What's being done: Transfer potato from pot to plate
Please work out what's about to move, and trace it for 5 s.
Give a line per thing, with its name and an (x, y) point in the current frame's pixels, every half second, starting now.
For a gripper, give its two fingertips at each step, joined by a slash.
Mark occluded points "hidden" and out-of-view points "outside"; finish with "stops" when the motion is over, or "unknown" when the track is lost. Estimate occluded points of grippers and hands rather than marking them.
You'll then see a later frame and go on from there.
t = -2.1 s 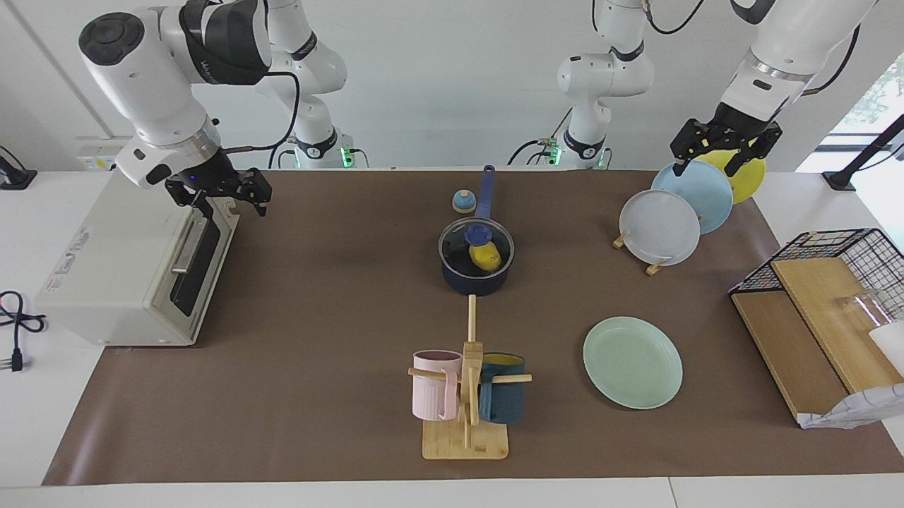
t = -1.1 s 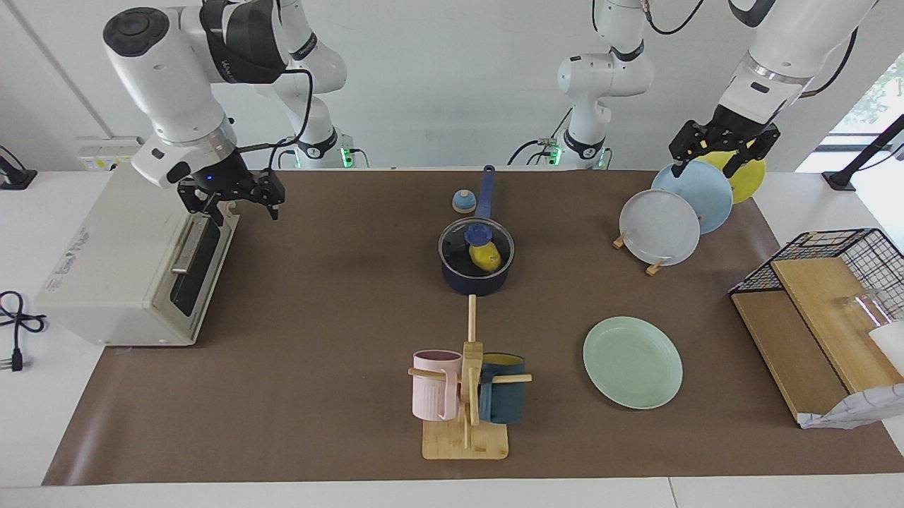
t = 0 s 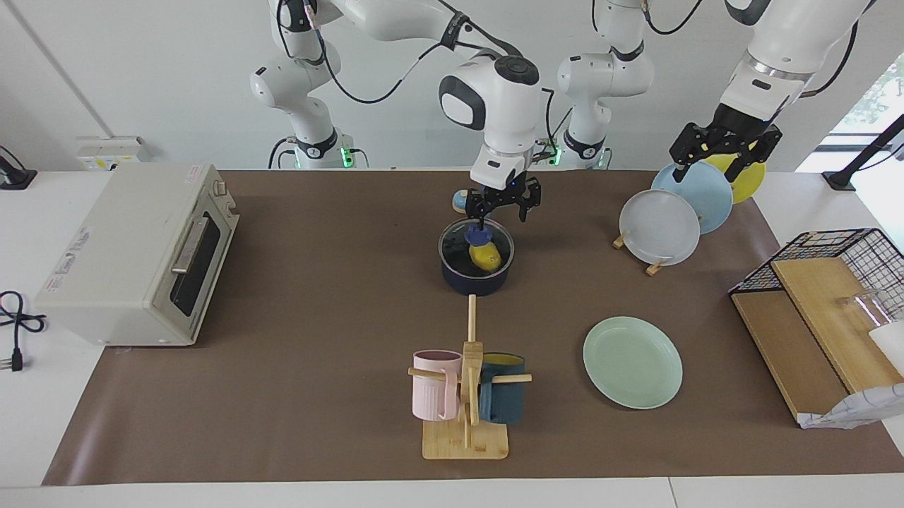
glass lid with blue knob: (476, 247) (476, 247) (476, 247) (476, 246) (452, 258) (378, 293) (326, 311) stops
robot's left gripper: (680, 179)/(729, 178) (684, 189)/(733, 188) (675, 188)/(724, 187) (666, 184)/(714, 184) (657, 182)/(704, 182) (643, 181)/(691, 183) (562, 199)/(607, 199) (497, 228)/(538, 224) (473, 236)/(511, 230) (458, 241)/(494, 233) (456, 253)/(490, 244)
robot's right gripper: (481, 229)/(519, 221) (463, 253)/(501, 246) (464, 248)/(501, 242) (465, 248)/(495, 243) (459, 249)/(485, 245) (352, 296)/(381, 287) (313, 313)/(338, 304) (300, 307)/(341, 293) (244, 226)/(295, 220) (234, 206)/(285, 204) (225, 202)/(275, 201)

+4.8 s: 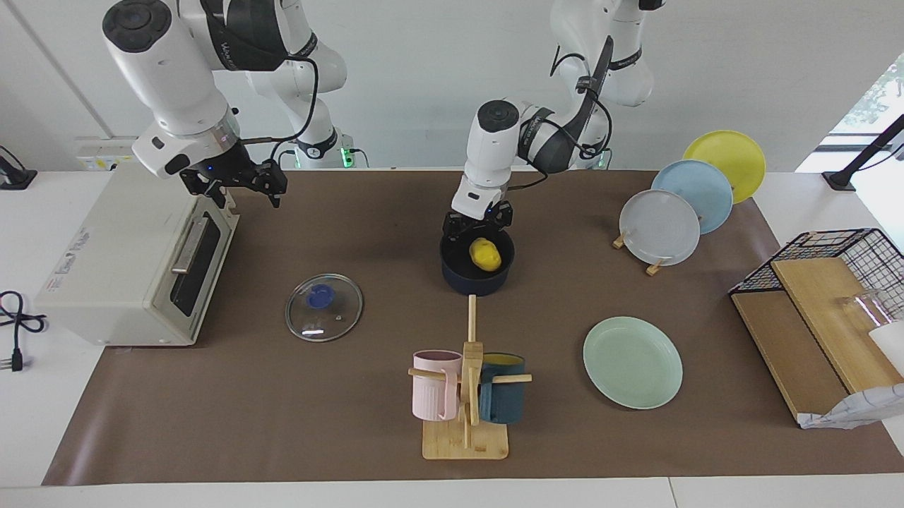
yellow potato: (484, 254) (484, 254) (484, 254) (482, 256) (482, 255) (488, 250) (529, 260) (609, 296) (645, 346) (643, 359) (641, 362)
robot's left gripper: (456, 246)/(491, 238) (459, 259)/(493, 251) (462, 263)/(496, 255) (462, 267)/(495, 259) (466, 269)/(486, 264) (468, 263)/(489, 257) (513, 259)/(535, 252) (606, 299)/(630, 294) (645, 367)/(667, 361) (643, 376)/(663, 370) (636, 375)/(665, 366)

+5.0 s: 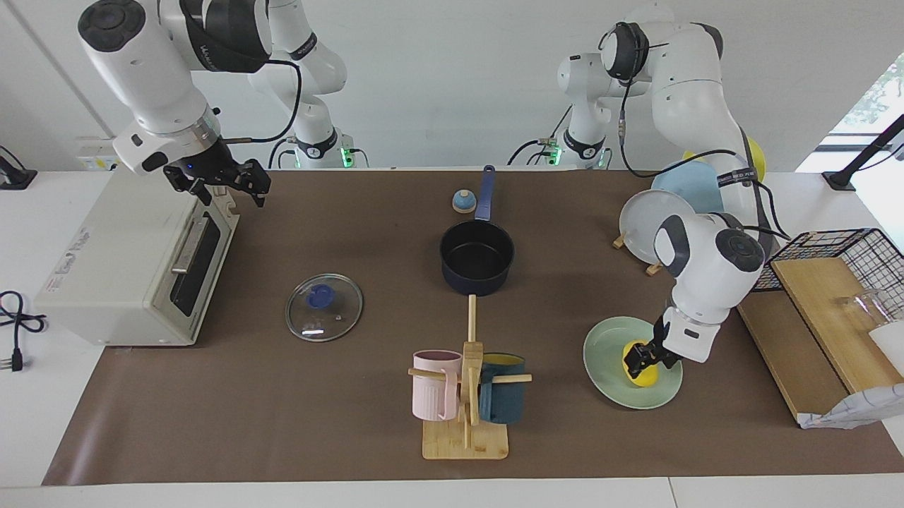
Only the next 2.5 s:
robot's left gripper: (635, 375)/(666, 366) (672, 325)/(712, 314) (708, 197)/(756, 192) (685, 164)/(732, 162) (677, 179)/(724, 177) (675, 181)/(722, 180)

